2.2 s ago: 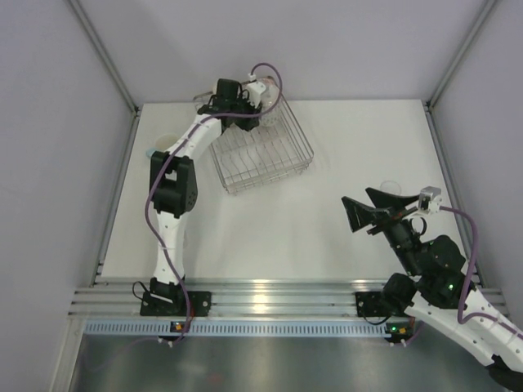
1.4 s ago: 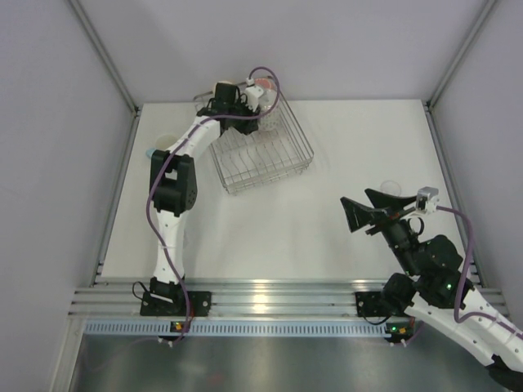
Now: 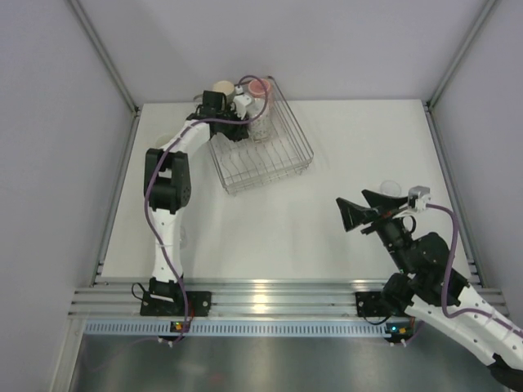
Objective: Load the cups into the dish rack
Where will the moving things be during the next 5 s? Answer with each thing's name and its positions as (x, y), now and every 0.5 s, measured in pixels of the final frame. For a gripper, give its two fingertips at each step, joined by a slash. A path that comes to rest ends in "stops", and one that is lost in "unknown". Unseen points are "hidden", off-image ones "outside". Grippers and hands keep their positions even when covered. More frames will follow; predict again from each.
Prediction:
robot's left gripper: (246, 134)/(249, 136) (246, 134)/(249, 137) (246, 132)/(250, 136) (244, 123)/(250, 128) (253, 118)/(258, 124) (258, 118)/(263, 124) (244, 115)/(257, 126) (219, 101)/(238, 110) (173, 115)/(195, 120) (155, 127)/(176, 128) (148, 132)/(161, 122)
robot's right gripper: (339, 197)/(363, 190) (337, 197)/(361, 190) (336, 198)/(360, 191) (337, 198)/(361, 191) (337, 197)/(361, 191) (337, 197)/(361, 191) (338, 199)/(361, 192) (342, 200)/(365, 193) (338, 205)/(361, 198) stops

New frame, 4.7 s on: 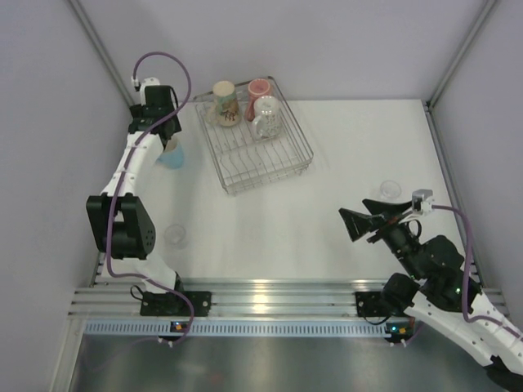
light blue mug: (168, 152) (168, 152) (168, 152) (168, 152) (170, 157) (203, 120) (288, 130) (303, 133) (313, 141) (315, 144) (315, 148)
robot's left gripper: (148, 133)/(168, 127) (145, 137)/(161, 126) (167, 139)/(182, 140) (174, 152)/(184, 153) (181, 152)/(181, 152) (207, 110)/(207, 110) (279, 120)/(279, 120) (292, 123)/(292, 123) (300, 133)/(300, 133) (301, 136)/(301, 136) (304, 138)/(304, 138)
robot's right gripper: (342, 207)/(364, 199) (338, 208)/(361, 200) (338, 208)/(360, 201) (338, 208)/(361, 201) (336, 209)/(358, 201) (320, 200)/(341, 190) (295, 164)/(318, 152) (300, 155)/(318, 140) (301, 161)/(316, 141) (305, 159)/(317, 144) (305, 162)/(318, 149)

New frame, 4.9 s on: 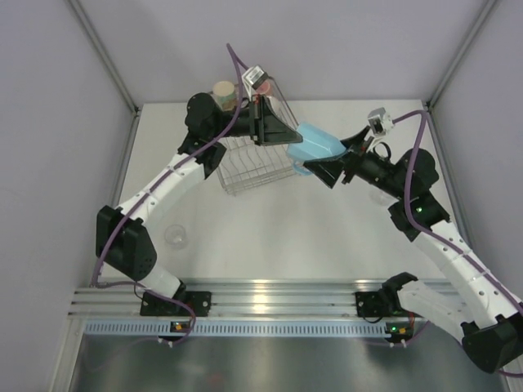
light blue mug: (315, 147) (314, 156) (315, 164) (326, 175) (334, 176) (339, 178) (344, 183) (346, 182) (345, 184) (344, 187) (342, 189)
robot's left gripper: (303, 138)/(303, 138) (306, 136)/(306, 133) (271, 115)/(283, 116) (274, 148)/(287, 162) (302, 190)/(310, 210) (318, 190)/(325, 209) (327, 186)/(334, 202) (328, 187)/(335, 202) (324, 189)/(330, 201) (326, 197)/(328, 200) (325, 200)/(327, 204)
robot's right gripper: (305, 161)/(317, 147) (305, 167)/(317, 156) (307, 172)/(319, 166) (317, 178)/(333, 185) (325, 171)/(341, 185) (331, 171)/(345, 189) (336, 179)/(348, 198) (339, 176)/(351, 196) (338, 178)/(349, 198) (337, 180)/(347, 201) (336, 184)/(346, 204)

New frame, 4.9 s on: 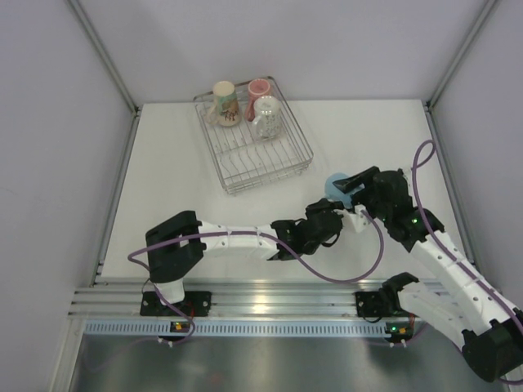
light blue mug: (342, 189) (342, 189) (338, 183) (336, 181) (325, 178) (321, 173) (291, 148) (264, 130) (240, 117) (232, 109) (234, 112)
robot's left gripper: (325, 200)/(327, 204) (324, 199)/(325, 202) (320, 193)/(322, 197) (318, 191)/(321, 194) (305, 186)/(307, 189) (302, 187)/(306, 191) (277, 163)/(280, 166) (234, 125)/(237, 127) (217, 122)/(220, 124) (223, 123)/(226, 125) (223, 126)/(226, 128)
robot's right gripper: (336, 184)/(346, 204) (335, 183)/(345, 203) (335, 176)/(344, 199) (337, 172)/(345, 197) (343, 169)/(351, 194) (350, 163)/(358, 186) (355, 164)/(363, 186) (352, 168)/(364, 187) (344, 170)/(357, 188) (339, 169)/(355, 185) (337, 168)/(354, 184)

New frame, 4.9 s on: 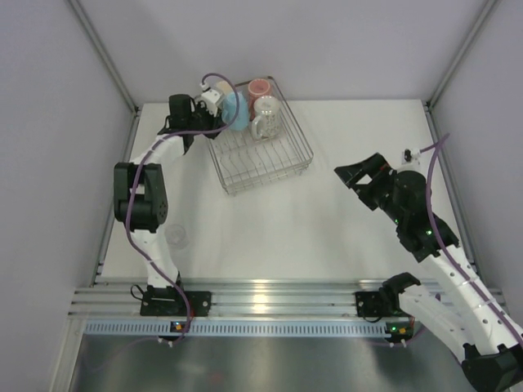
light blue mug: (234, 111) (235, 119) (235, 119) (234, 119) (234, 123) stops
clear glass tumbler: hidden hidden hidden hidden hidden hidden (387, 194) (387, 194) (387, 194) (387, 193) (368, 172)
robot's left gripper: (223, 123)/(226, 125) (224, 131)/(226, 133) (223, 131)/(226, 133) (223, 130)/(226, 132) (221, 129)/(226, 133) (213, 108)/(224, 114) (233, 130)/(256, 138) (259, 184)/(277, 196) (260, 186)/(273, 203) (254, 184)/(268, 200) (251, 183)/(266, 196)
robot's right gripper: (338, 168)/(354, 184) (337, 166)/(354, 181) (334, 166)/(351, 181) (332, 165)/(348, 180) (331, 165)/(347, 180) (334, 165)/(354, 176) (346, 165)/(369, 172) (363, 161)/(385, 169) (379, 184)/(393, 189) (378, 190)/(385, 192) (367, 174)/(367, 174)

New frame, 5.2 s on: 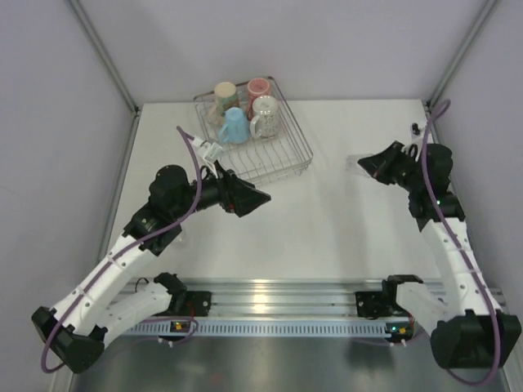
clear glass tumbler: (361, 165) (338, 171) (319, 175) (314, 177) (316, 181) (315, 187) (304, 185) hidden hidden hidden hidden
robot's left gripper: (255, 186)/(270, 196) (270, 184)/(278, 192) (286, 178)/(293, 186) (305, 178)/(310, 184) (308, 176)/(309, 179) (308, 182)/(309, 185) (296, 184)/(303, 188) (265, 133)/(279, 136) (244, 147)/(258, 150) (245, 159)/(258, 163) (248, 168)/(260, 171)
robot's right gripper: (360, 161)/(361, 161) (347, 172)/(347, 172) (330, 175)/(330, 175) (324, 177)/(324, 177) (326, 182)/(325, 182) (325, 191)/(326, 188) (326, 210)/(339, 206) (331, 217)/(349, 213) (333, 220)/(352, 216) stops

